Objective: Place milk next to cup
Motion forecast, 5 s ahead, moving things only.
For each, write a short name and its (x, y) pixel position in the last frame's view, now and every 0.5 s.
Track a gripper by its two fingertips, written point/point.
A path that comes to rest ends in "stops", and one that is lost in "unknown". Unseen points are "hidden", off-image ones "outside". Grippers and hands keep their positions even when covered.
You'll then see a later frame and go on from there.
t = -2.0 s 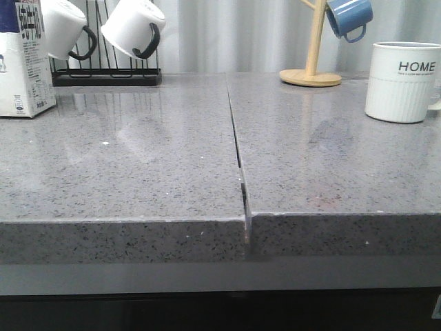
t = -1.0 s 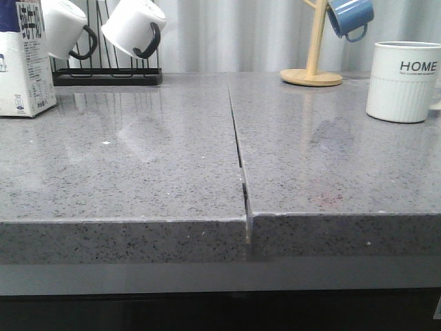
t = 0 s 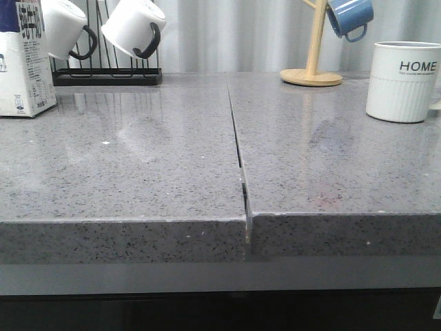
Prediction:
white HOME mug: (406, 82) (406, 82) (406, 82) (409, 81) (416, 79) (334, 41) (256, 47) (250, 82) (246, 89) stops
robot's right gripper: outside outside outside outside outside (374, 52)/(376, 52) (287, 60)/(289, 60) (280, 91)/(282, 91) (269, 93)/(294, 92) (288, 76)/(314, 76) (392, 32)/(392, 32)

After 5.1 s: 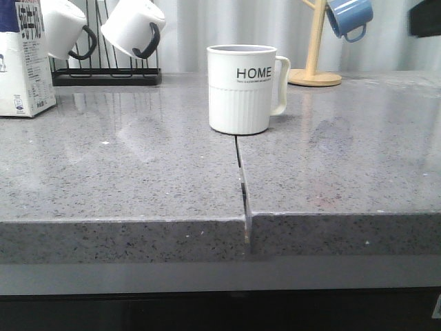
blue and white milk carton: (18, 55) (18, 55) (18, 55) (18, 55) (18, 55) (18, 55) (18, 55) (18, 55) (18, 55) (16, 54) (60, 44)
robot's left gripper: outside outside outside outside outside outside outside outside/(2, 8) outside/(22, 8) outside/(26, 17) outside
robot's right gripper: (418, 18)/(418, 18) outside stops

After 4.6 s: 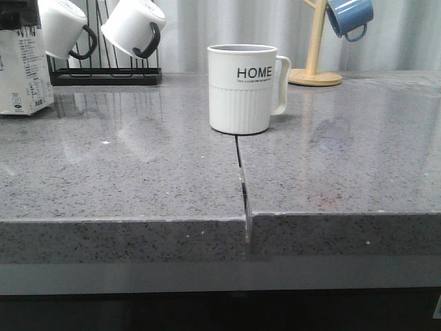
blue and white milk carton: (15, 53) (71, 42) (126, 30) (147, 54) (153, 59) stops
robot's left gripper: outside/(26, 17) outside outside (141, 13)/(174, 7) (135, 15)/(184, 6) outside outside outside stops

